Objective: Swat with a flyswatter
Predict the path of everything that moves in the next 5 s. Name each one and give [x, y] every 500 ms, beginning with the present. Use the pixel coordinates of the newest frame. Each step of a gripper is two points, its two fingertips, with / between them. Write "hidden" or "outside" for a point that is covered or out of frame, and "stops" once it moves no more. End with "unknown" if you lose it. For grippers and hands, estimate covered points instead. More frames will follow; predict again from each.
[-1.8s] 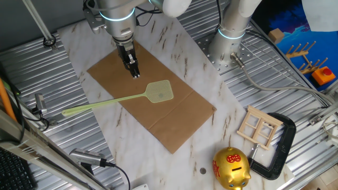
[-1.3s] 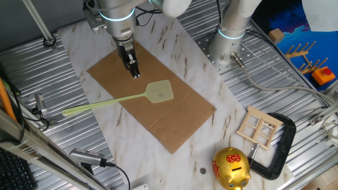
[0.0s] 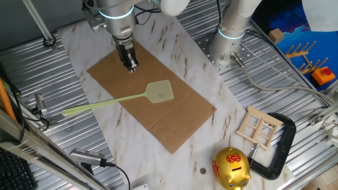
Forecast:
gripper: [131, 72]/[129, 69] [130, 70]/[130, 70] [130, 70]/[130, 70] [130, 70]/[130, 70] [130, 70]/[130, 70] [130, 70]/[130, 70] [130, 70]/[130, 70] [130, 70]/[130, 70] [125, 75]/[125, 75] [114, 82]/[114, 82] [107, 88]/[107, 88]

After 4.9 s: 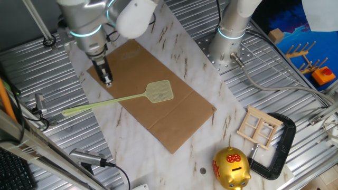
gripper: [108, 87]/[108, 87] [107, 87]/[107, 87] [106, 87]/[106, 87] [107, 87]/[107, 87] [106, 95]/[105, 90] [99, 107]/[98, 100] [97, 108]/[97, 101] [97, 109]/[96, 102] stops

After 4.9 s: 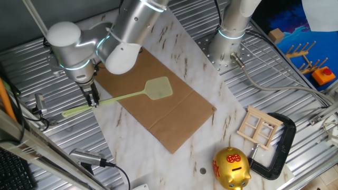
green flyswatter: [124, 97] [126, 92] [128, 85] [130, 88] [130, 88] [131, 86] [132, 84] [133, 83] [133, 83] [132, 83] [131, 80]
gripper: [97, 106]/[96, 104] [98, 98]/[97, 96] [100, 95]/[100, 93] [101, 94]/[101, 92] [101, 95]/[101, 93] [105, 94]/[105, 92] [105, 95]/[104, 93] [105, 95]/[104, 93] [105, 95]/[104, 93] [105, 95]/[104, 93] [103, 85]/[103, 83]

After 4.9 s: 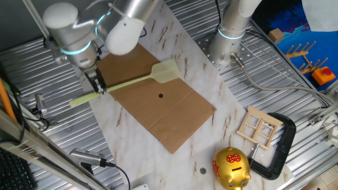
green flyswatter: [132, 82] [130, 73] [131, 69] [131, 77] [131, 85] [131, 89] [127, 91] [124, 94] [123, 96] stops
gripper: [104, 92]/[103, 90] [102, 81]/[102, 79] [103, 76]/[103, 74] [103, 81]/[103, 79] [102, 91]/[102, 89] [102, 96]/[102, 94] [100, 98]/[99, 96] [96, 102]/[95, 100] [96, 104]/[95, 102] stops

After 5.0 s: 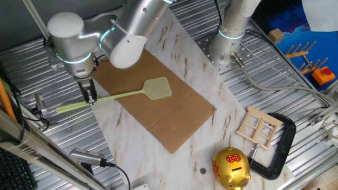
green flyswatter: [121, 95] [121, 96] [120, 97] [118, 97] [118, 95] [118, 91] [119, 87] [120, 83] [123, 80] stops
gripper: [93, 104]/[93, 101] [92, 103]/[92, 101] [91, 105]/[90, 103] [90, 105]/[90, 103] [90, 105]/[89, 103] [89, 103]/[89, 100] [89, 96]/[88, 94] [92, 88]/[92, 86] [94, 87]/[94, 85] [96, 86]/[96, 84] [97, 86]/[97, 84]

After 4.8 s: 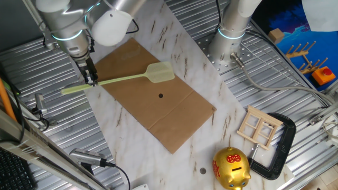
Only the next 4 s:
gripper: [96, 86]/[96, 84] [96, 87]/[95, 85] [96, 88]/[96, 86] [97, 89]/[95, 86] [98, 87]/[96, 85] [97, 86]/[97, 86] [97, 86]/[97, 86] [92, 75]/[92, 75] [94, 63]/[94, 63]

